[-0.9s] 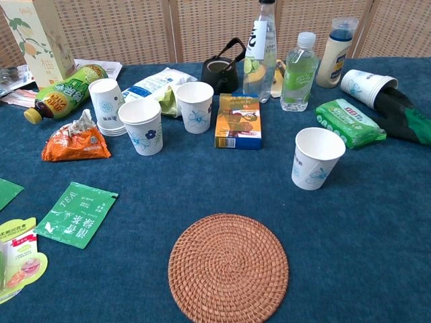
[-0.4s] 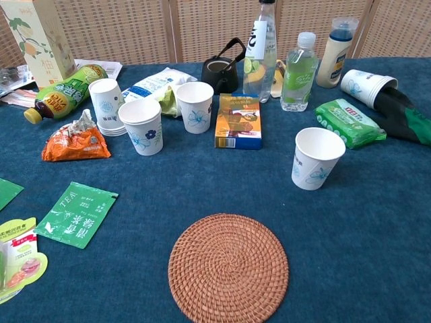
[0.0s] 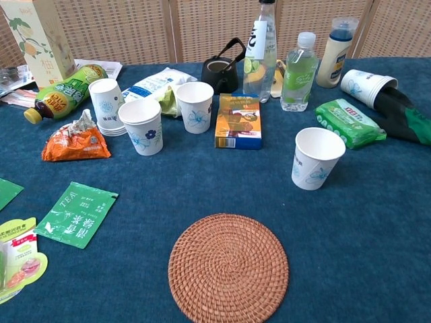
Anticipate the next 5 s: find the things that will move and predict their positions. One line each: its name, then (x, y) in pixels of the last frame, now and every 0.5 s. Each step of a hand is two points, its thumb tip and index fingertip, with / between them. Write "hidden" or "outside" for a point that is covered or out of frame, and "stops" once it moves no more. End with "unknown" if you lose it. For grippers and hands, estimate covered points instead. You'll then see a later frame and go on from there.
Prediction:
white paper cup with floral print: (317, 158) (317, 158) (317, 158) (317, 158) (317, 158) (316, 158) (315, 160) (322, 157) (350, 148) (365, 151) (351, 169)
five-fingered robot hand: outside (418, 181)/(407, 104) (378, 183)/(371, 109) (350, 177)/(345, 110) (339, 174)/(333, 123) (334, 172)/(328, 130) (327, 171)/(328, 133) (333, 168)/(332, 131) (361, 162)/(358, 125) (378, 168)/(372, 131) (368, 186)/(349, 130)

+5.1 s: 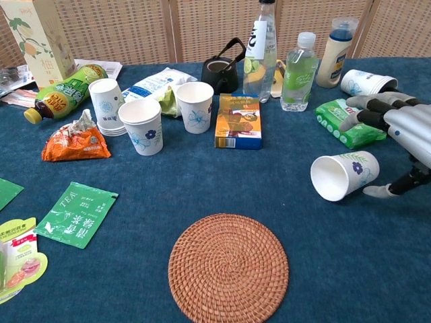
white paper cup with floral print: (345, 174) (345, 174) (345, 174) (347, 175) (349, 177) (361, 153) (381, 132) (391, 131) (392, 132) (389, 144) (384, 161)
five-fingered robot hand: (365, 191)/(341, 129) (371, 190)/(337, 133) (381, 183)/(343, 133) (381, 182)/(350, 141) (381, 184)/(361, 153) (394, 159)/(377, 127) (414, 137)/(397, 101) (417, 130)/(395, 103) (414, 133)/(393, 107) (408, 146)/(386, 123) (408, 151)/(377, 117)

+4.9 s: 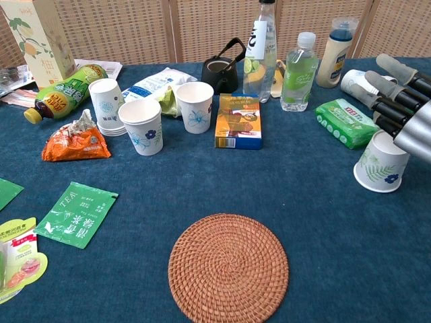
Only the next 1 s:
five-fingered robot hand: (406, 153)/(377, 120) (423, 143)/(374, 98) (430, 116)/(400, 53)

